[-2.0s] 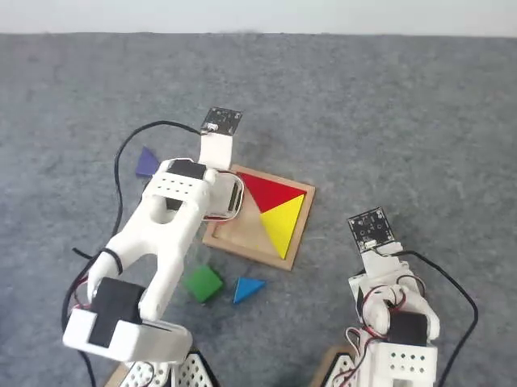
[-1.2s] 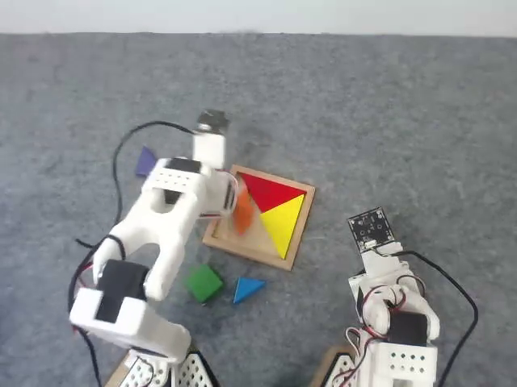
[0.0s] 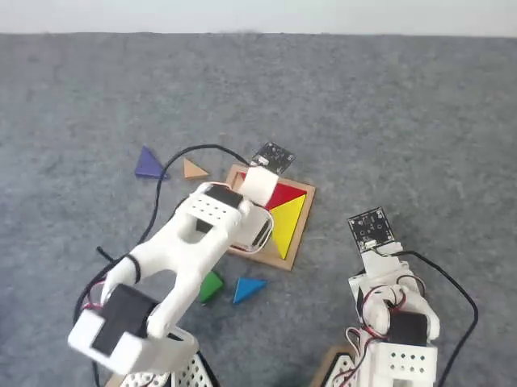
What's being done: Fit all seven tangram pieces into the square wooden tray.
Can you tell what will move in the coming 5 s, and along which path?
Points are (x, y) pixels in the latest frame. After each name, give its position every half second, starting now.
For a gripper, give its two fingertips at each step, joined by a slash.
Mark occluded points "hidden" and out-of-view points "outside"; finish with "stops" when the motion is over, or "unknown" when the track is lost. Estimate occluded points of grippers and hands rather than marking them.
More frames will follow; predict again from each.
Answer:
left gripper: (243, 221)/(260, 231) (238, 209)/(255, 218) (233, 197)/(250, 204) (232, 198)/(250, 205) (236, 201)/(254, 209) (229, 201)/(247, 208) (237, 198)/(260, 203) (236, 197)/(258, 204) (238, 199)/(257, 204) stops

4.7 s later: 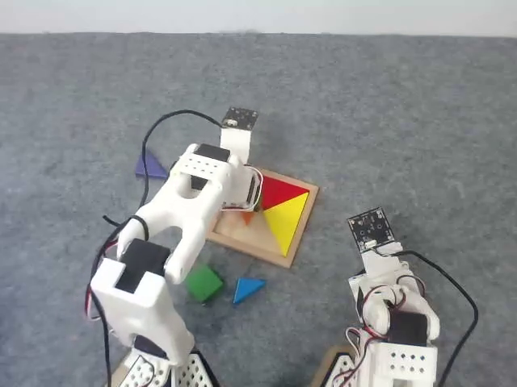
orange parallelogram: (248, 200) (247, 195) (242, 187) (238, 183) (238, 184) (234, 189) (231, 192) stops
square wooden tray: (263, 213) (265, 210) (260, 202) (257, 197) stops
large red triangle: (272, 189) (275, 188) (271, 180) (268, 175) stops
large yellow triangle: (286, 219) (287, 218) (280, 211) (275, 206) stops
left gripper: (240, 201)/(258, 208) (240, 197)/(259, 201) (235, 188)/(254, 190) (232, 180)/(250, 182) (231, 176)/(249, 178) (228, 179)/(248, 184) (222, 182)/(240, 185) (214, 186)/(232, 189) (222, 186)/(241, 189) (225, 187)/(243, 191) (208, 186)/(226, 189)

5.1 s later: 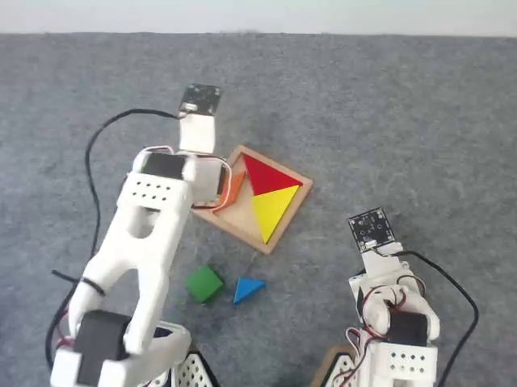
orange parallelogram: (230, 192) (230, 192) (229, 195) (232, 199) (231, 199) (230, 200) (229, 200) (228, 200) (226, 201) (226, 204) (225, 206)
square wooden tray: (254, 199) (254, 199) (254, 199) (254, 201) (254, 202) (254, 203) (253, 203) (252, 204) (251, 205) (249, 207) (248, 209)
large red triangle: (266, 177) (266, 177) (266, 178) (267, 179) (266, 180) (266, 181) (265, 181) (264, 182) (263, 183) (262, 185) (260, 187)
left gripper: (204, 185)/(221, 189) (224, 187)/(242, 192) (225, 189)/(244, 195) (228, 194)/(246, 202) (226, 194)/(244, 202) (223, 194)/(240, 201) (222, 193)/(240, 199) (223, 192)/(241, 198) (224, 192)/(241, 198) (222, 196)/(240, 203) (221, 200)/(238, 208)

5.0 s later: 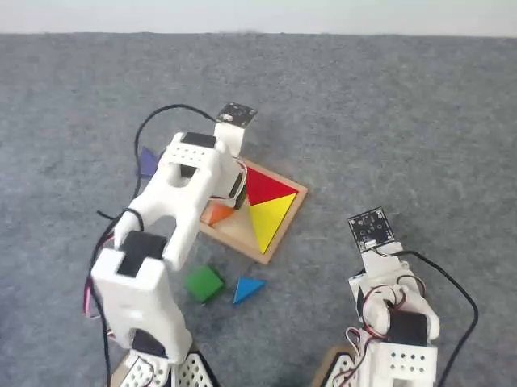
left gripper: (221, 200)/(238, 208) (221, 200)/(238, 207) (200, 194)/(217, 201) (200, 197)/(217, 203) (212, 196)/(230, 203) (225, 195)/(242, 202) (205, 206)/(222, 214) (208, 205)/(225, 213) (214, 199)/(232, 207) (208, 192)/(226, 200) (206, 201)/(224, 208)

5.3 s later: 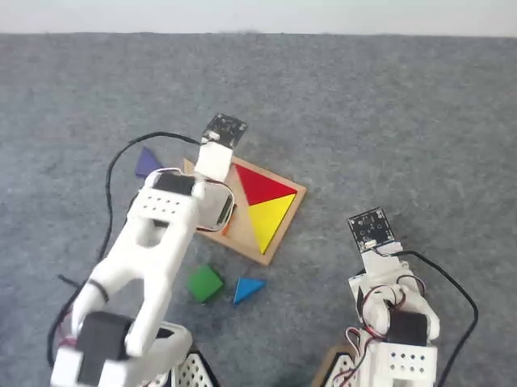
orange parallelogram: (222, 210) (225, 202) (225, 188) (226, 178) (227, 177) (228, 177) (227, 180) (227, 183) hidden (227, 186) (226, 187)
square wooden tray: (248, 210) (248, 210) (246, 204) (245, 199) (245, 199) (246, 198) (245, 199) (244, 202) stops
large red triangle: (260, 187) (260, 187) (259, 182) (258, 177) (258, 177) (258, 177) (258, 178) (255, 181) stops
large yellow triangle: (269, 218) (269, 218) (266, 212) (264, 208) (264, 208) (265, 207) (265, 208) (264, 212) stops
left gripper: (206, 209)/(224, 215) (217, 208)/(235, 215) (218, 196)/(237, 203) (216, 184)/(234, 191) (216, 182)/(233, 188) (217, 184)/(235, 189) (211, 194)/(229, 201) (212, 209)/(229, 217) (217, 200)/(234, 208) (219, 191)/(236, 198) (217, 196)/(236, 201)

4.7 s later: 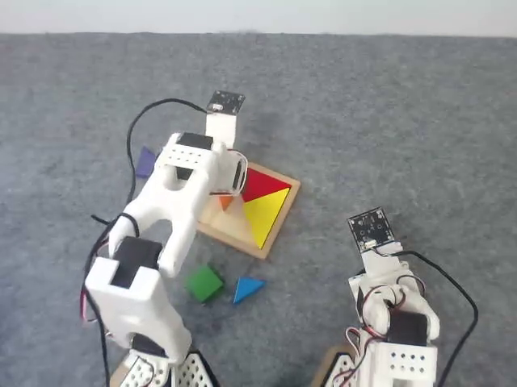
orange parallelogram: (227, 186) (226, 187) (226, 185) (223, 187) (223, 192) (223, 192) (223, 193) (222, 196) (220, 201) stops
left gripper: (220, 188)/(238, 193) (217, 196)/(235, 200) (217, 183)/(236, 186) (217, 183)/(235, 187) (209, 191)/(227, 197) (213, 189)/(231, 194) (218, 188)/(236, 194) (217, 194)/(235, 202) (216, 198)/(233, 205) (208, 200)/(226, 208) (224, 197)/(242, 206)

